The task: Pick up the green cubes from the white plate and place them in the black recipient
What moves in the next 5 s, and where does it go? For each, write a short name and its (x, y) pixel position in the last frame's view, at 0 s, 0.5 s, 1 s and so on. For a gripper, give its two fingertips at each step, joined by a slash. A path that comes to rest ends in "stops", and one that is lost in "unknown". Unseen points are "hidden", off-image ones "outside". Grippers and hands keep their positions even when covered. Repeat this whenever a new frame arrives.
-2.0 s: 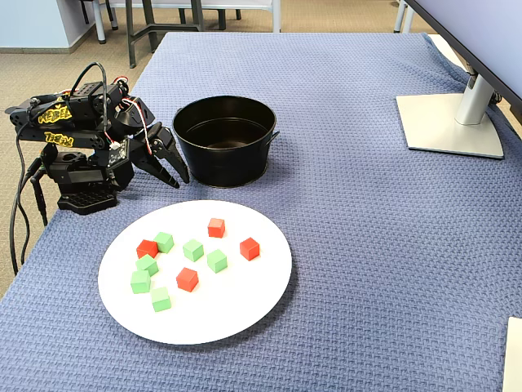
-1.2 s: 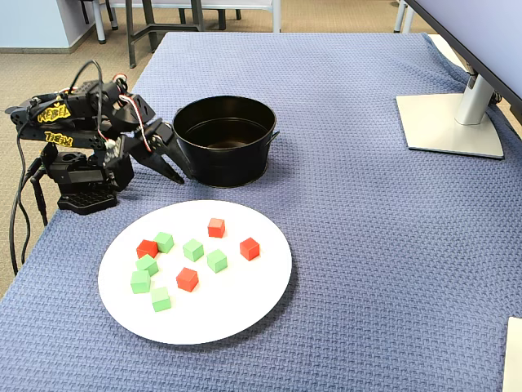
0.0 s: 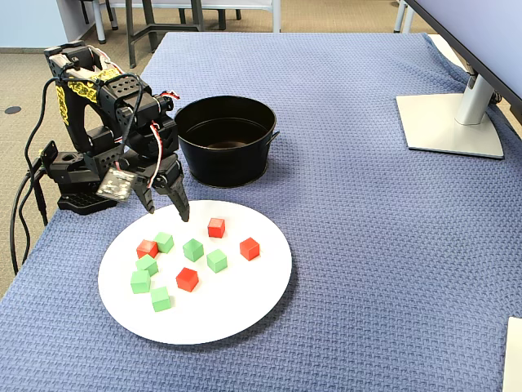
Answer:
green cube: (164, 243) (164, 243) (166, 244) (168, 244) (167, 245) (166, 245) (166, 245) (166, 245) (168, 245) (164, 237) (183, 160)
gripper: (155, 216)/(176, 223) (159, 237)/(182, 240) (154, 236)/(178, 239) (153, 235)/(176, 238) (158, 246)/(175, 250) (159, 247)/(171, 251) (158, 250)/(167, 254) (163, 249)/(171, 253) (166, 247)/(171, 249) (164, 240)/(167, 241) (189, 160)/(191, 160)

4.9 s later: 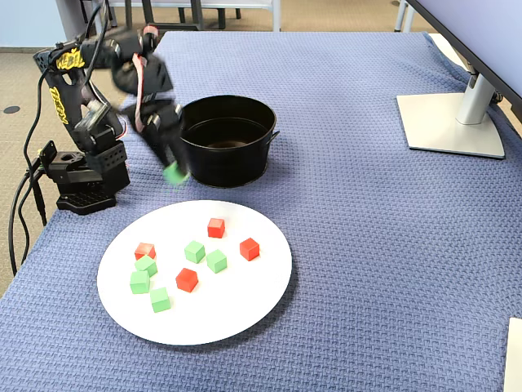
green cube: (175, 173) (214, 107) (227, 156) stops
green cube: (195, 252) (195, 252) (195, 252) (195, 252) (195, 252) (195, 252) (195, 252) (195, 252) (190, 257) (189, 201) (217, 122)
gripper: (175, 177)/(178, 177) (214, 108)/(217, 107) (215, 128)/(231, 121) (175, 227)/(195, 223) (173, 233)/(186, 226) (178, 242)/(188, 234) (184, 257)/(195, 249) (185, 265)/(196, 256) (189, 269)/(191, 268) (187, 213)/(191, 211) (221, 127)/(222, 125)

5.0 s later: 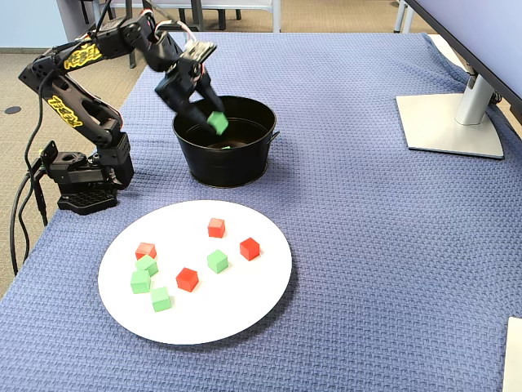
green cube: (218, 261) (218, 261) (218, 261) (218, 261) (218, 261) (218, 261) (215, 265) (219, 223) (229, 147) (232, 132) hidden
gripper: (221, 127)/(222, 125) (227, 119)/(247, 93) (218, 209)/(238, 198) (215, 252)/(235, 237) (212, 268)/(231, 253) (210, 277)/(226, 265) (212, 277)/(215, 274) (215, 258)/(218, 256) (227, 154)/(229, 151) (225, 106)/(237, 93) (226, 156)/(248, 137)

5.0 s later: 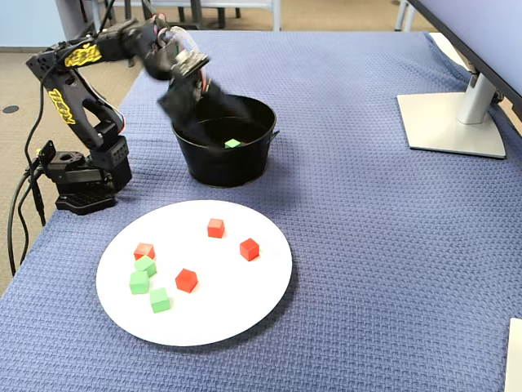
green cube: (161, 299) (161, 299) (161, 299) (161, 299) (161, 299) (153, 301) (152, 286) (178, 207) (213, 129) hidden hidden
gripper: (226, 156)/(248, 137) (184, 253)/(212, 239) (155, 285)/(181, 276) (148, 300)/(173, 292) (144, 311)/(167, 304) (144, 316)/(151, 314) (146, 306)/(149, 305) (184, 214)/(187, 212) (217, 124)/(219, 122) (214, 124)/(235, 103) (171, 232)/(201, 219)

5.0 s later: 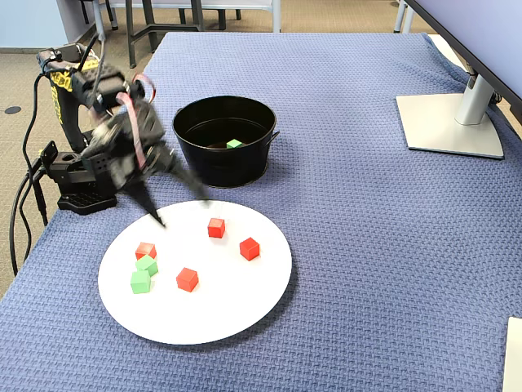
green cube: (147, 265) (147, 265) (147, 265) (147, 265) (147, 265) (146, 266) (145, 267) (144, 268) (139, 269) (139, 252) (159, 200)
gripper: (171, 232)/(201, 219) (142, 247)/(169, 248) (132, 264)/(162, 255) (119, 258)/(142, 243) (125, 273)/(148, 261) (130, 283)/(151, 271) (131, 286)/(151, 276) (134, 285)/(146, 279) (134, 284)/(137, 282) (136, 269)/(140, 268) (153, 212)/(156, 211)

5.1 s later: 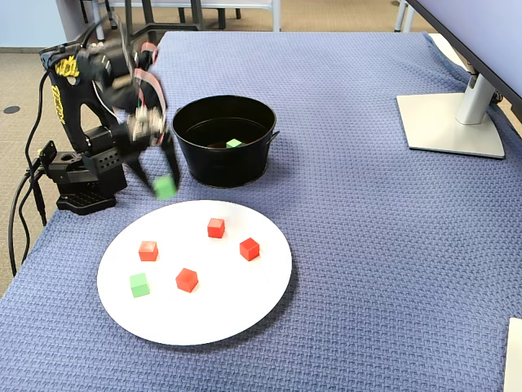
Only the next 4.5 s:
green cube: (165, 187) (217, 112) (219, 139) stops
gripper: (164, 196)/(167, 195) (218, 120)/(221, 119) (215, 130)/(242, 111) (165, 241)/(197, 225) (137, 263)/(169, 253) (121, 273)/(153, 264) (121, 298)/(151, 286) (124, 303)/(142, 296) (124, 301)/(143, 294) (126, 298)/(129, 297)

